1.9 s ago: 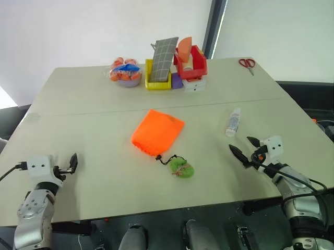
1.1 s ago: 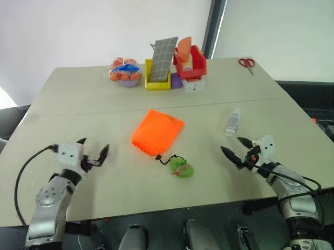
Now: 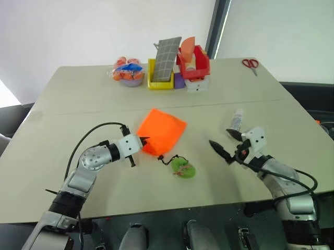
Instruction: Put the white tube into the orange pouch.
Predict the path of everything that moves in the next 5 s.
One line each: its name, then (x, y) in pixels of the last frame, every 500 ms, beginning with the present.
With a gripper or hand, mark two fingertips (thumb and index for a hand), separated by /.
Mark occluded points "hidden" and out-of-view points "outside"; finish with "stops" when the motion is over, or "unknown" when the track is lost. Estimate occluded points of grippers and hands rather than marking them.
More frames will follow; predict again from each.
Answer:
white tube: (234, 122) (234, 122) (234, 121) (229, 126) (201, 150) (172, 159) (166, 155) (160, 151) (158, 150) (151, 149) (146, 146)
orange drawstring pouch: (160, 132) (164, 131) (162, 133) (161, 134) (161, 134) (162, 135) (160, 138) (159, 142) (157, 144) (151, 144) (147, 143)
left gripper: (150, 137)/(147, 143) (161, 130)/(163, 137) (156, 133)/(158, 139) (152, 135)/(155, 140) (151, 135)/(154, 140) (154, 135)/(157, 140) (161, 140)/(163, 144) (167, 145)/(169, 149) (167, 148)/(168, 151) (151, 142)/(153, 144) (143, 134)/(145, 139)
right gripper: (209, 140)/(226, 130) (225, 126)/(243, 125) (227, 124)/(241, 123) (224, 130)/(234, 128) (201, 158)/(209, 150) (173, 168)/(181, 157) (166, 164)/(172, 153) (160, 159)/(164, 149) (161, 163)/(169, 143) (177, 175)/(185, 154) (176, 169)/(183, 152)

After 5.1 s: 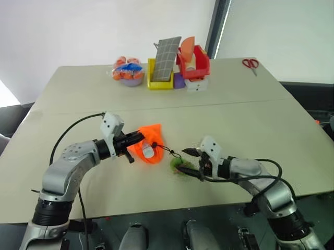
orange drawstring pouch: (147, 143) (149, 142) (150, 143) (150, 145) (151, 146) (152, 146) stops
green fuzzy ring: (182, 167) (183, 167) (184, 166) (188, 165) (191, 164) (217, 139) (229, 117) (218, 123) (214, 116) (216, 114) (216, 114)
left gripper: (142, 133)/(145, 137) (144, 139)/(146, 143) (142, 146)/(144, 149) (142, 144)/(147, 152) (142, 142)/(150, 154) (144, 128)/(153, 139) (157, 145)/(163, 159) (153, 136)/(161, 149) (187, 137)/(190, 155) (183, 142)/(186, 155) (183, 145)/(185, 153)
right gripper: (175, 167)/(181, 151) (163, 156)/(166, 148) (167, 155)/(169, 152) (177, 162)/(180, 159) (188, 169)/(190, 165) (214, 142)/(218, 139) (228, 117)/(231, 114) (214, 125)/(218, 122) (211, 118)/(214, 115) (213, 115)/(217, 113) (213, 115)/(217, 113)
human hand: outside outside (328, 111)/(330, 117) (328, 112)/(330, 119) (329, 114)/(331, 121) (321, 115)/(327, 125) (321, 114)/(327, 124) (319, 113)/(324, 120) (315, 110)/(319, 117) (316, 111)/(320, 119) (317, 112)/(322, 120)

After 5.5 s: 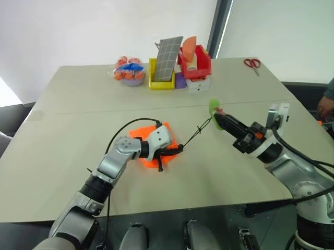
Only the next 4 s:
green fuzzy ring: (217, 115) (217, 114) (215, 115) (214, 115) (213, 116) (215, 116) (226, 121) (215, 130) (209, 134)
left gripper: (182, 148)/(183, 151) (182, 147)/(183, 149) (184, 145)/(187, 152) (186, 146)/(190, 157) (189, 147)/(193, 160) (180, 151)/(183, 157) (164, 157)/(166, 163) (152, 142)/(159, 154) (139, 131)/(150, 145)
right gripper: (213, 115)/(217, 113) (213, 115)/(217, 113) (211, 116)/(215, 113) (211, 116)/(214, 114) (210, 117)/(214, 114) (213, 115)/(217, 112) (226, 118)/(230, 115) (219, 134)/(230, 128) (214, 144)/(228, 134)

